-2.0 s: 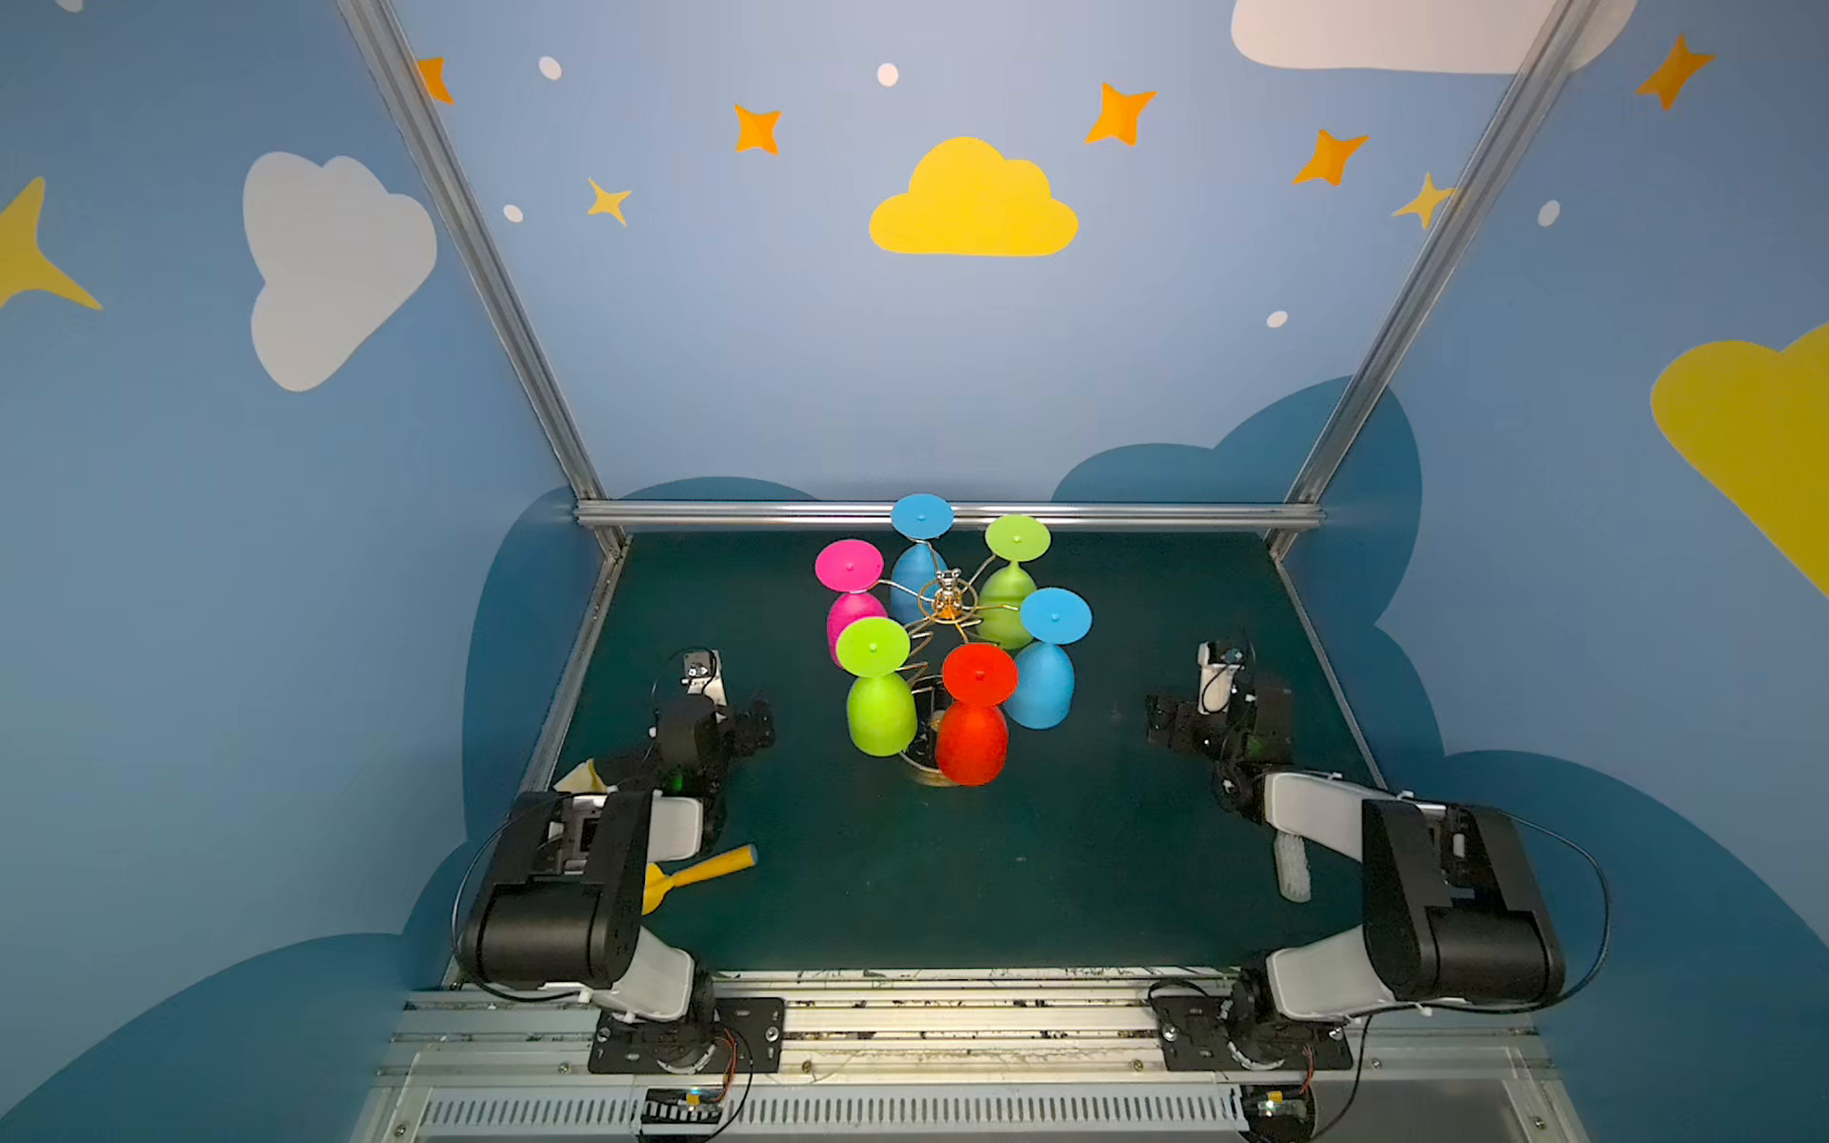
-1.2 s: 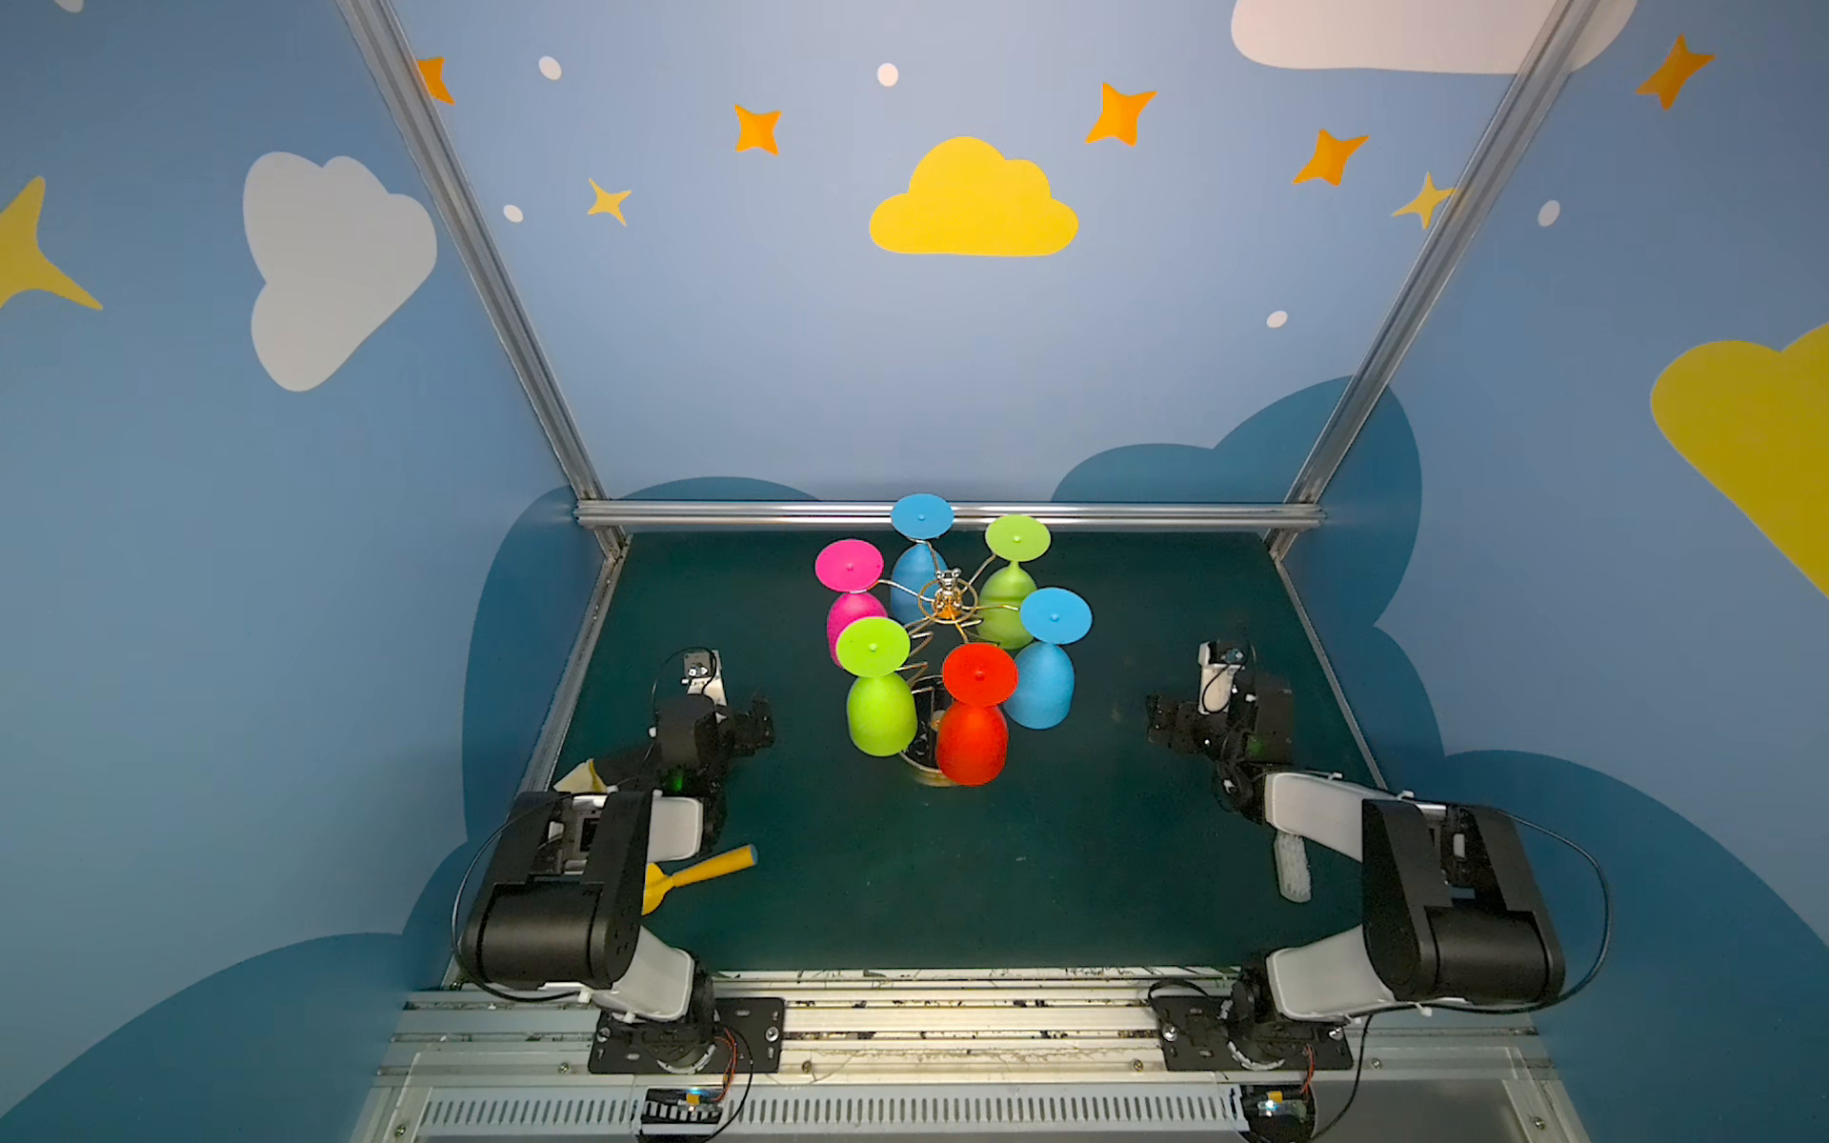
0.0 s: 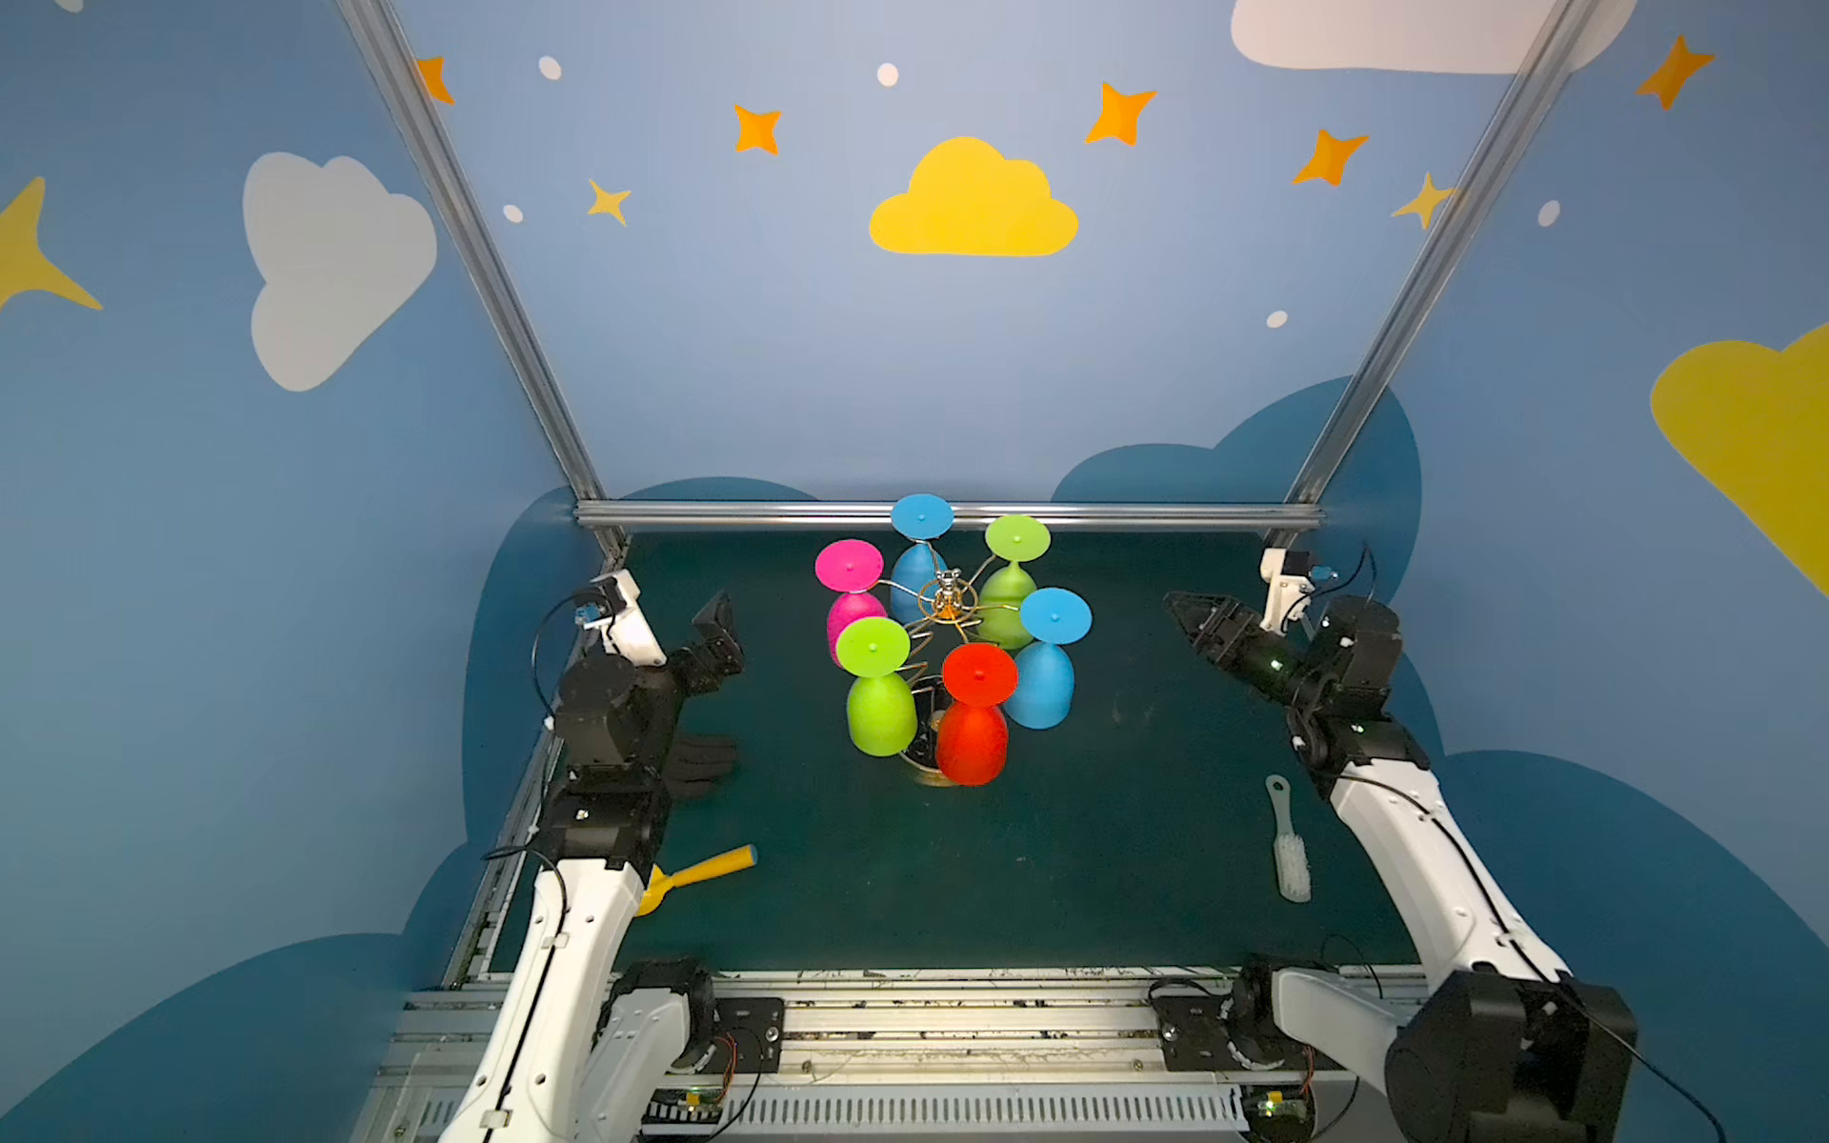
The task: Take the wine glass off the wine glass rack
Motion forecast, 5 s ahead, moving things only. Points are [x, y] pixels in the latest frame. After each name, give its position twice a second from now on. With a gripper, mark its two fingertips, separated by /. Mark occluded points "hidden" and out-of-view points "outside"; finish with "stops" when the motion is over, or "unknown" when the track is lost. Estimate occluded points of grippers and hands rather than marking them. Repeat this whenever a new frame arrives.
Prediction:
blue plastic wine glass: [1043, 666] [1043, 666] [1043, 665] [1041, 663] [1043, 649] [1046, 630] [1033, 617] [1029, 628] [1049, 649] [1112, 648] [1153, 579]
left gripper: [717, 592]/[729, 609] [714, 588]/[726, 605] [711, 585]/[723, 603] [709, 583]/[720, 600] [709, 583]/[720, 600] [709, 583]/[720, 600] [708, 584]/[719, 601] [705, 586]/[716, 603] [701, 586]/[712, 602] [715, 571]/[729, 583] [816, 531]/[836, 541]
right gripper: [1172, 592]/[1163, 600] [1119, 601]/[1111, 611] [1077, 608]/[1068, 619] [1072, 604]/[1066, 613] [1069, 601]/[1065, 609] [1064, 588]/[1059, 597] [1047, 576]/[1041, 584] [1035, 585]/[1029, 594] [1055, 606]/[1050, 615] [1119, 612]/[1114, 621] [1159, 570]/[1154, 578]

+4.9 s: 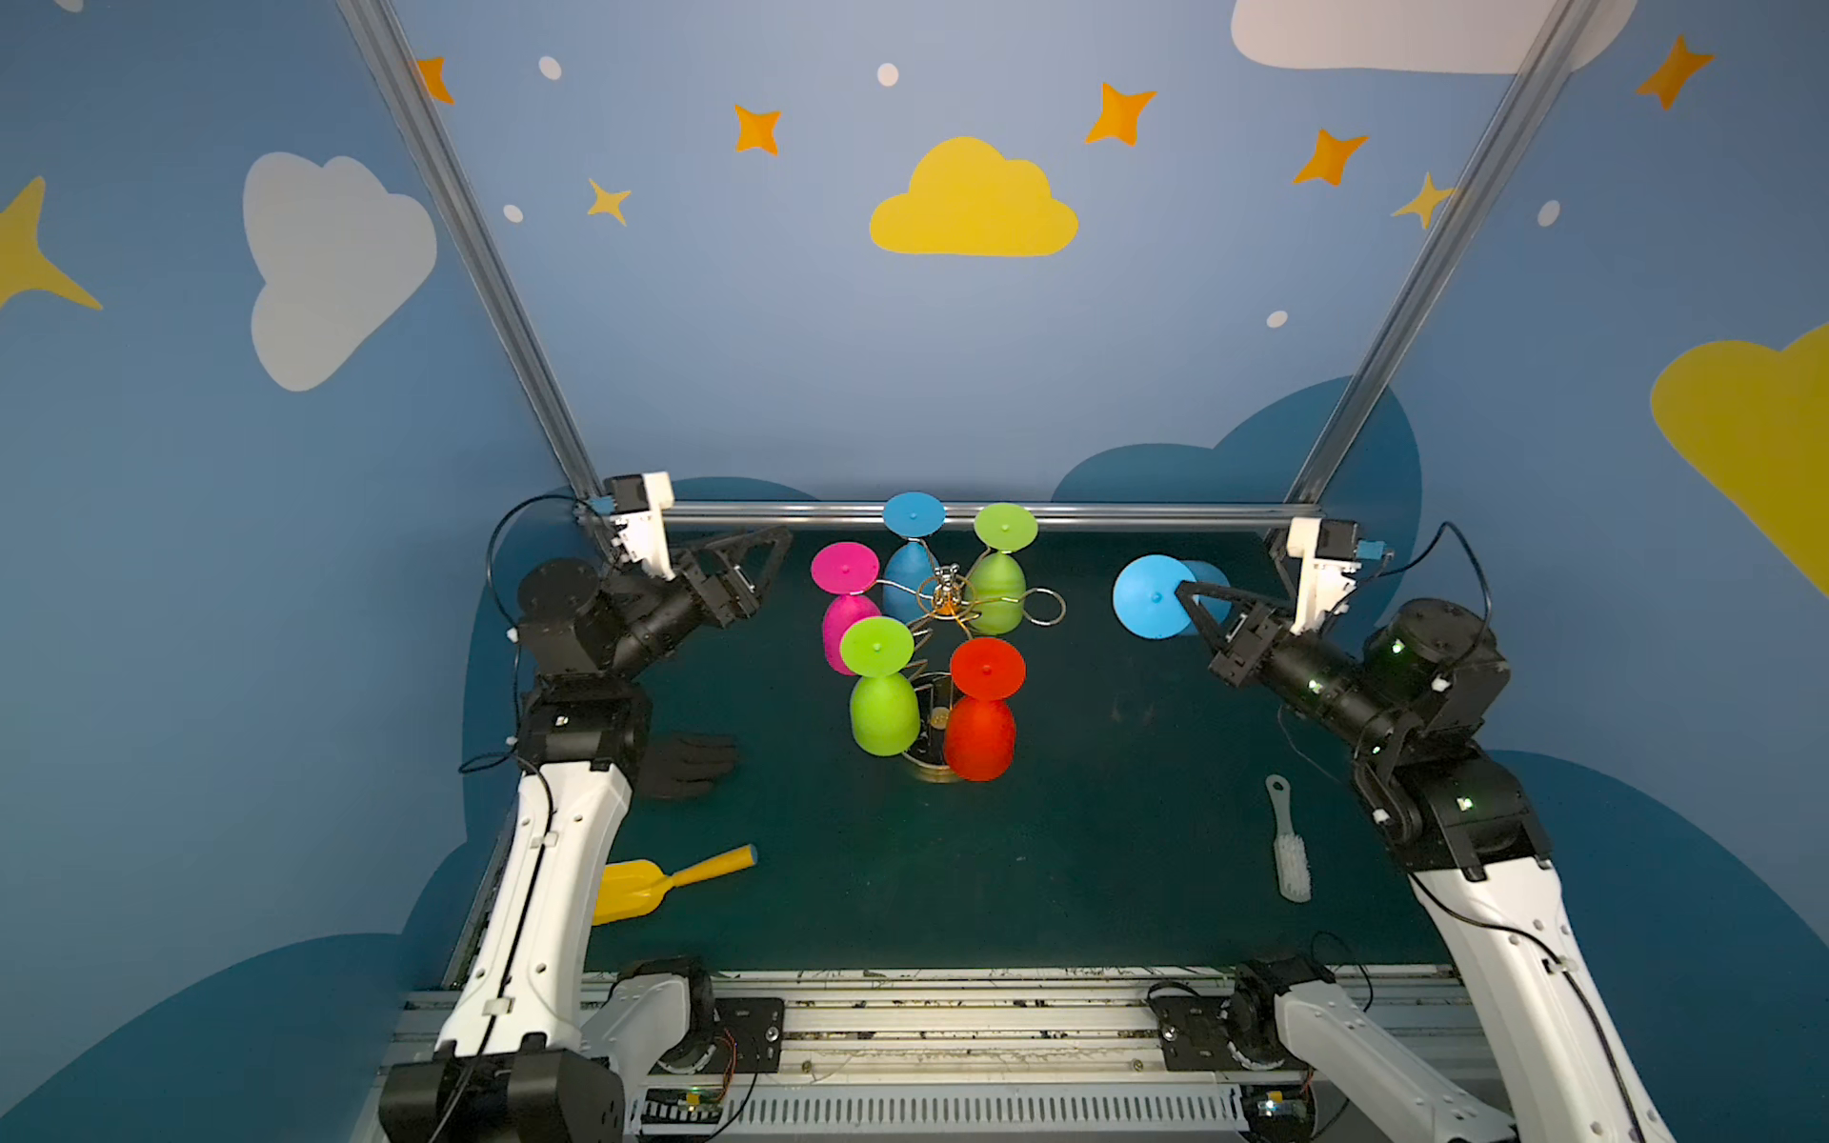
blue plastic wine glass: [1175, 597] [1097, 537] [1049, 535] [1015, 534] [1007, 533] [999, 532] [992, 519] [989, 510] [988, 511] [987, 517] [1000, 519]
left gripper: [772, 531]/[792, 534] [922, 531]/[943, 558] [974, 547]/[988, 561] [1007, 552]/[1016, 558] [1003, 536]/[1010, 543] [998, 520]/[1004, 529] [983, 483]/[987, 491] [973, 463]/[976, 471] [972, 466]/[975, 474] [974, 471]/[977, 479] [971, 474]/[982, 492]
right gripper: [1180, 583]/[1175, 592] [1106, 540]/[1100, 549] [1061, 544]/[1056, 552] [1037, 545]/[1029, 555] [1054, 544]/[1039, 556] [1071, 543]/[1050, 557] [1078, 543]/[1034, 592] [1059, 525]/[1002, 593] [1035, 508]/[978, 573] stops

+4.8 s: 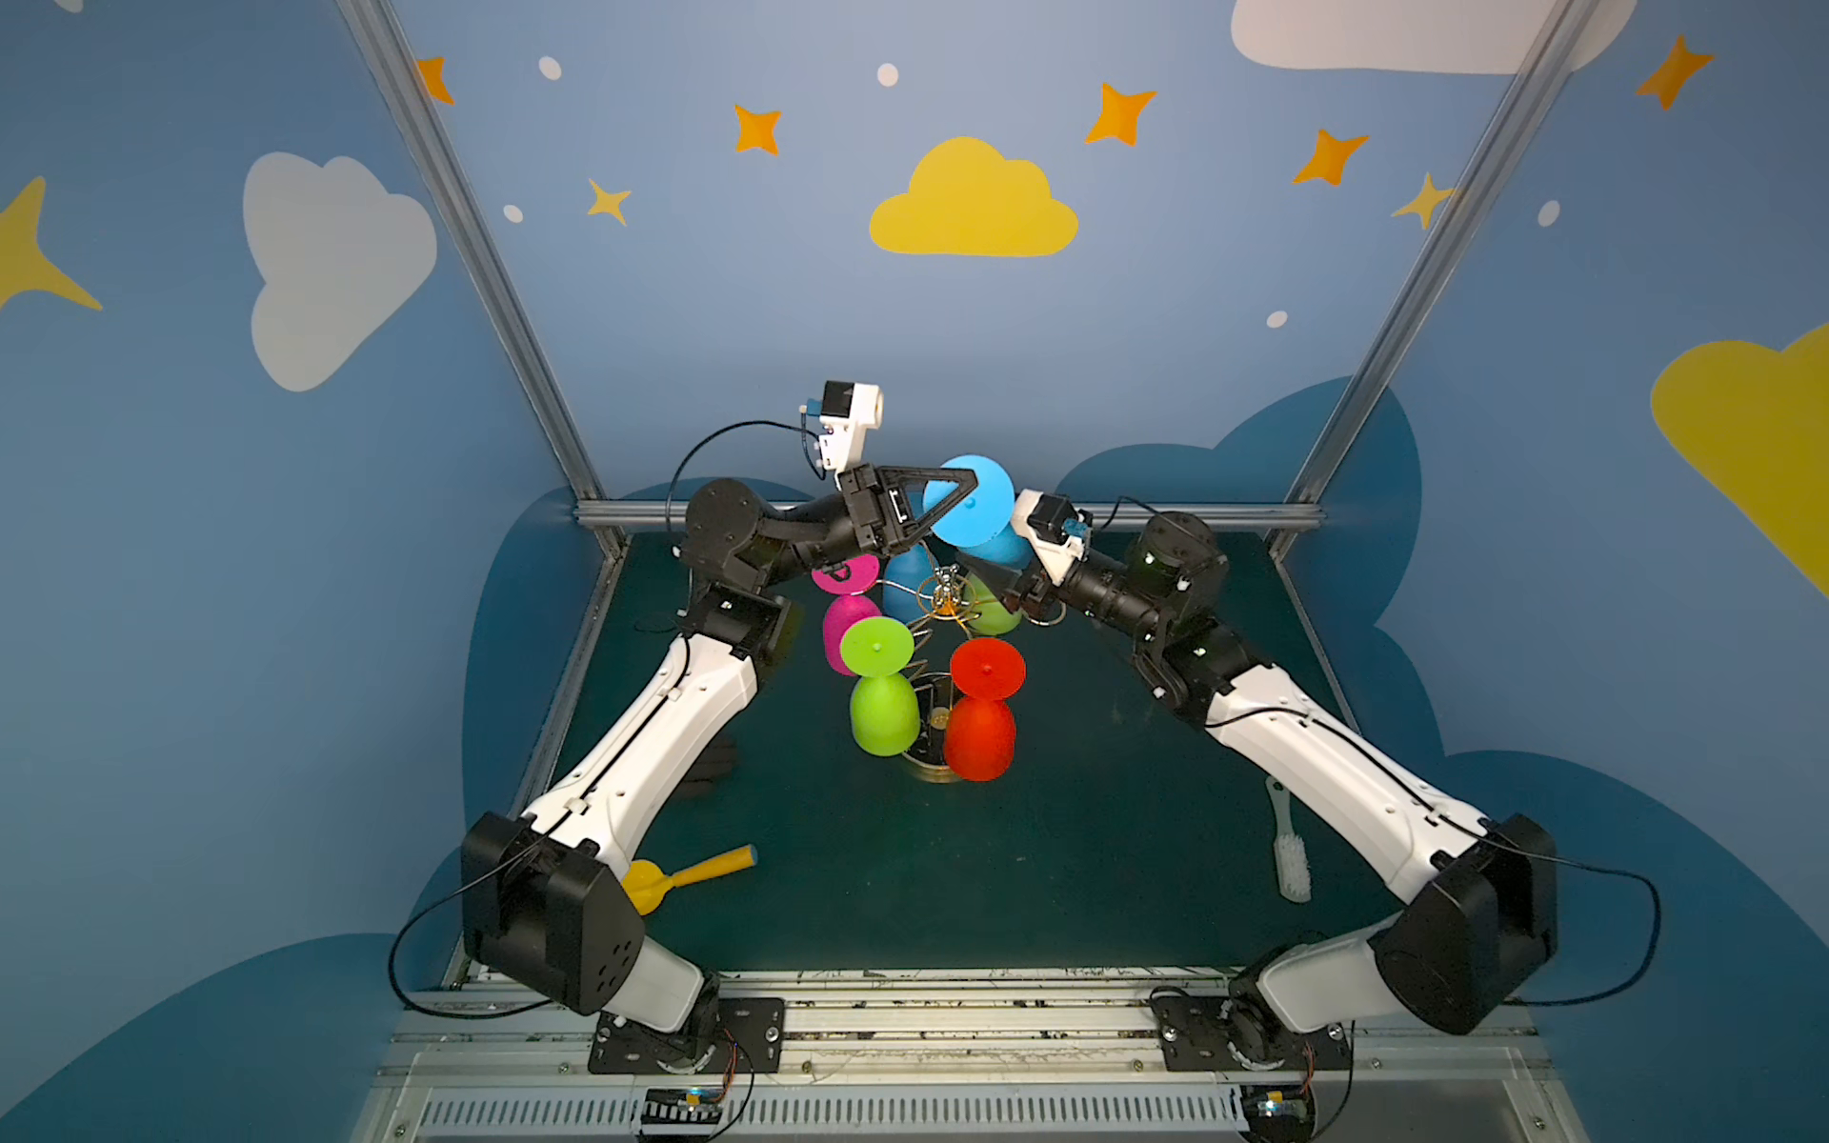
blue plastic wine glass: [986, 520] [1029, 518] [1056, 518] [1046, 525] [1026, 537] [1020, 542] [1020, 535] [1015, 519] [1005, 529] stops
left gripper: [974, 474]/[977, 483] [964, 473]/[991, 510] [955, 471]/[996, 526] [954, 472]/[990, 519] [960, 484]/[988, 513] [964, 491]/[976, 499] [948, 477]/[954, 485] [918, 478]/[926, 484] [909, 491]/[914, 500] [907, 495]/[913, 503] [889, 488]/[921, 509]
right gripper: [1020, 506]/[960, 560] [1060, 507]/[1006, 569] [1085, 510]/[1036, 575] [1076, 514]/[1027, 582] [1057, 522]/[1010, 594] [1050, 525]/[1006, 599] [1067, 521]/[1017, 590] [1126, 515]/[1071, 569] [1137, 526]/[1100, 549] [1068, 534]/[1061, 544] [1066, 530]/[1058, 540]

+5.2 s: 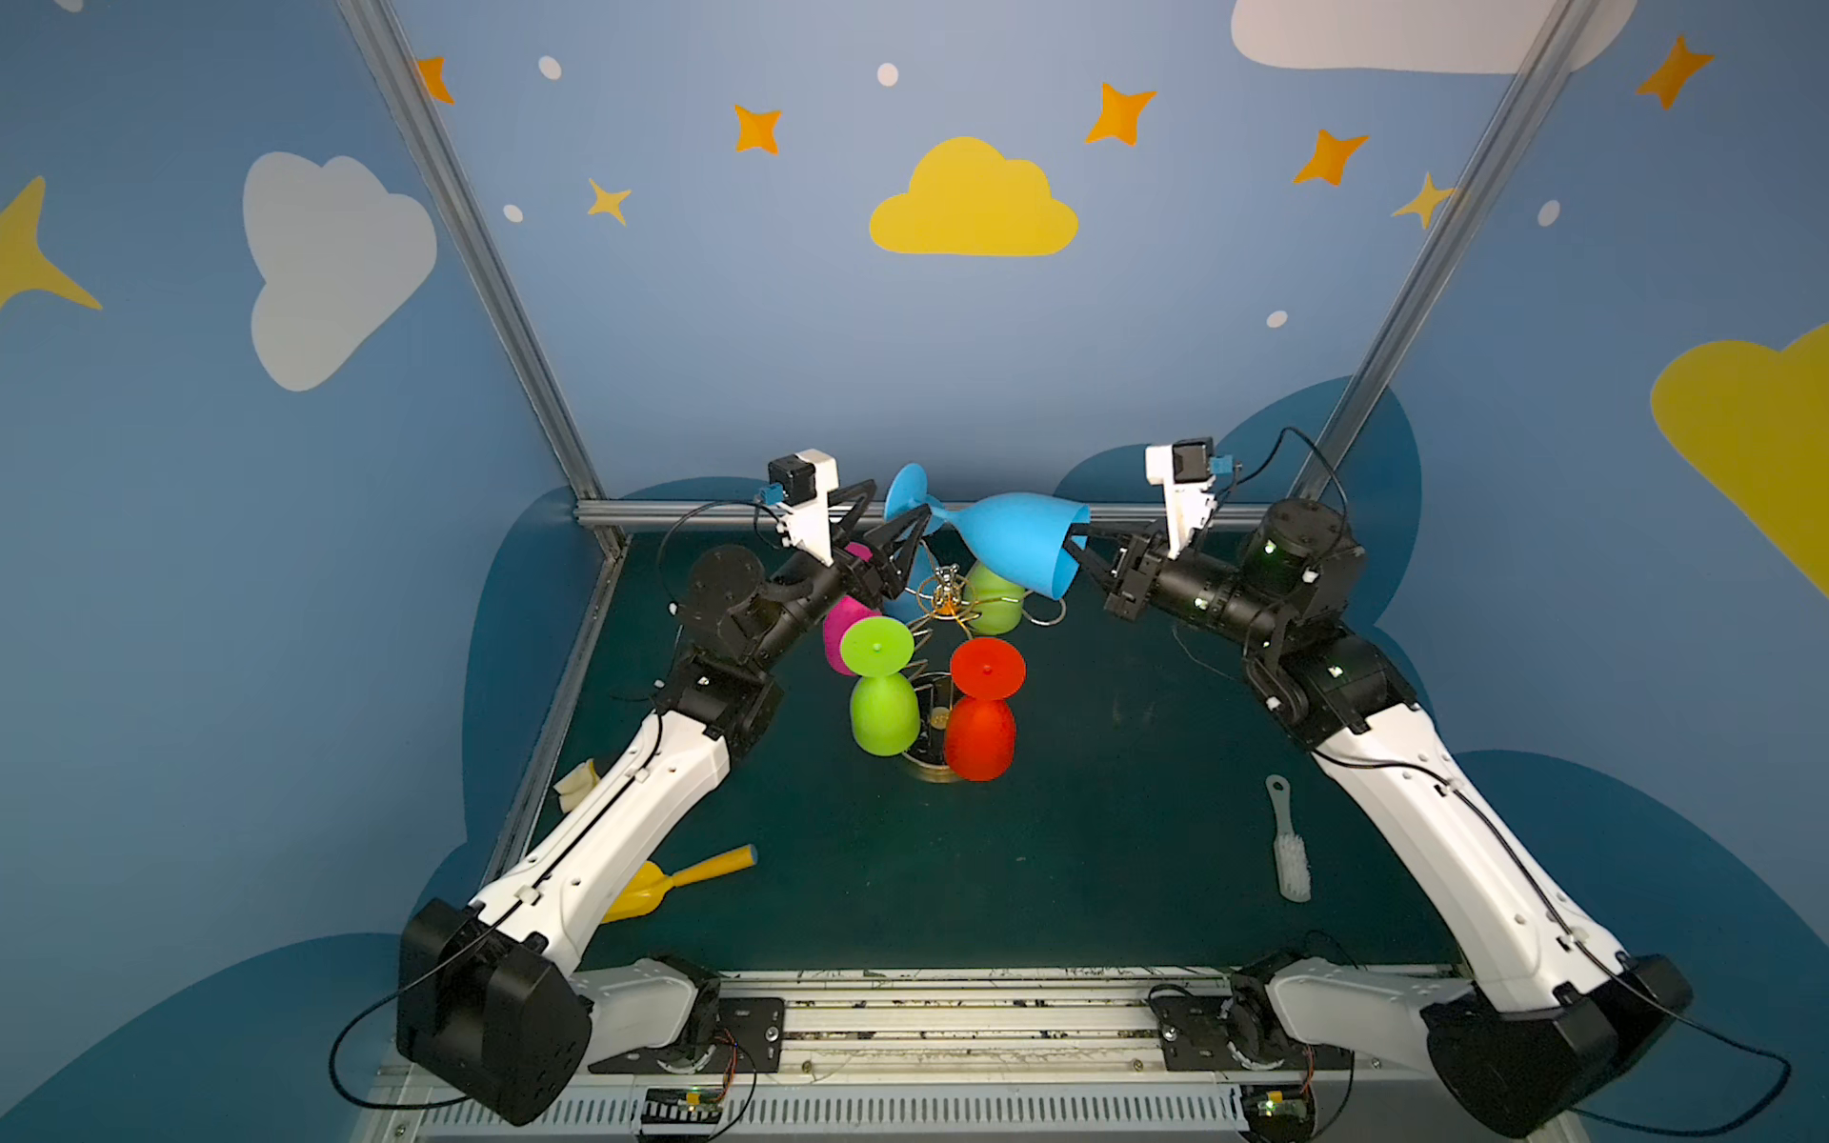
blue plastic wine glass: [1003, 531] [1140, 548] [1178, 566] [1124, 576] [1101, 582] [1090, 595] stops
left gripper: [874, 480]/[929, 511] [770, 513]/[847, 534] [708, 552]/[796, 562] [682, 567]/[773, 566] [675, 571]/[767, 568] stops
right gripper: [1072, 531]/[1063, 543] [1198, 550]/[1190, 561] [1214, 560]/[1207, 573] [1147, 552]/[1144, 567] [1121, 557]/[1118, 571] [1110, 567]/[1110, 581] [1103, 561]/[1109, 580] [1106, 550]/[1110, 566] [1127, 579]/[1122, 589] [1097, 636]/[1088, 645] [1049, 654]/[1040, 665]

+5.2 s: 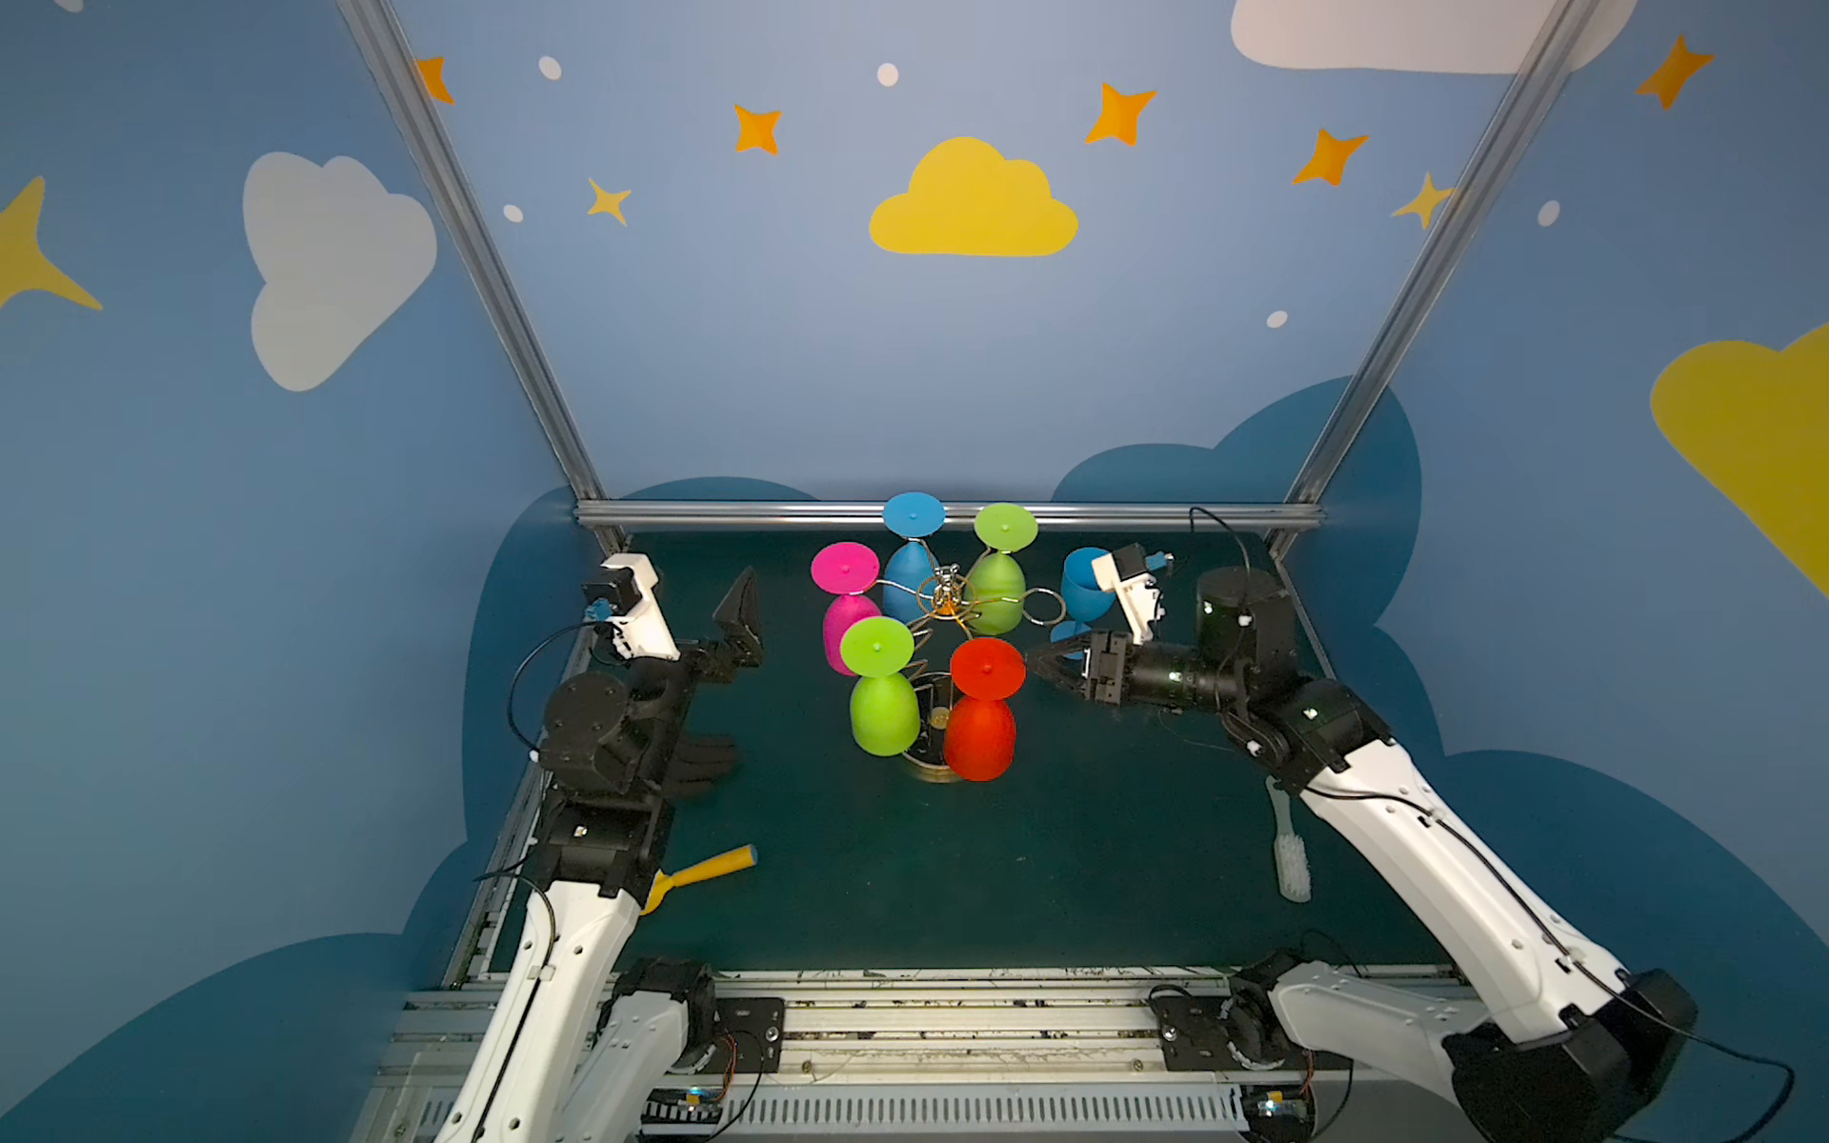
red plastic wine glass: [980, 717] [980, 717] [986, 700] [991, 678] [986, 668] [981, 662] [977, 659] [973, 656] [966, 669] [982, 700] [1050, 687]
right gripper: [1034, 652]/[1026, 663] [1011, 661]/[1006, 672] [1002, 660]/[999, 670] [999, 652]/[996, 660] [997, 640]/[994, 648] [990, 632]/[987, 640] [985, 626]/[982, 634] [979, 620]/[977, 628] [972, 634]/[969, 643] [986, 669]/[983, 678] [1052, 667]/[1048, 675]

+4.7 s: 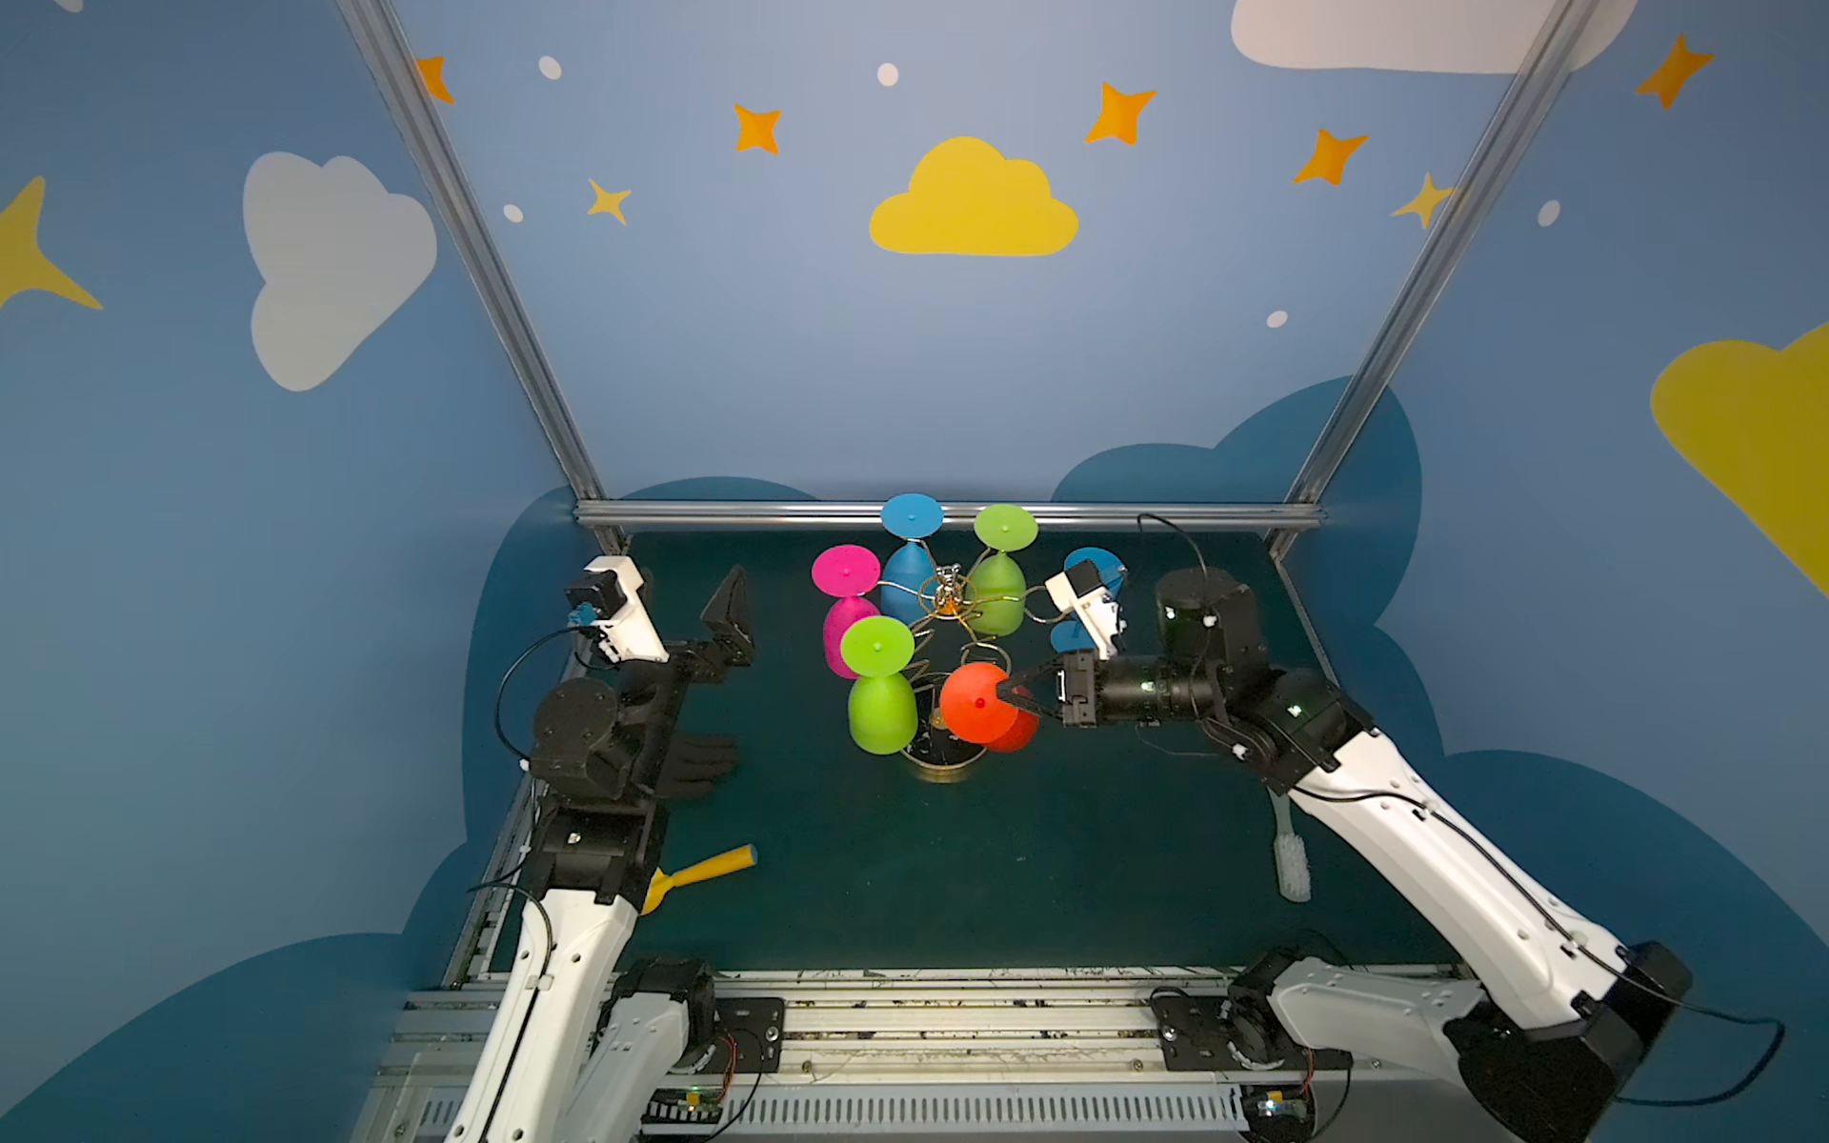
red plastic wine glass: [994, 712] [1087, 670] [1160, 616] [1137, 526] [1040, 500] [1006, 509] [997, 506] [989, 494] [962, 473] stops
left gripper: [652, 571]/[740, 566] [656, 562]/[742, 555] [684, 545]/[758, 539] [809, 509]/[842, 518] [937, 517]/[952, 549] [961, 515]/[980, 553] [983, 537]/[989, 546] [977, 519]/[983, 527] [947, 481]/[951, 489] stops
right gripper: [997, 683]/[994, 692] [1088, 656]/[1083, 665] [1160, 617]/[1154, 625] [1142, 542]/[1137, 550] [1057, 523]/[1055, 531] [1025, 527]/[1022, 536] [1012, 529]/[1009, 537] [1022, 525]/[1003, 549] [1067, 531]/[1016, 580] [1072, 515]/[1012, 582] [1027, 473]/[981, 553]

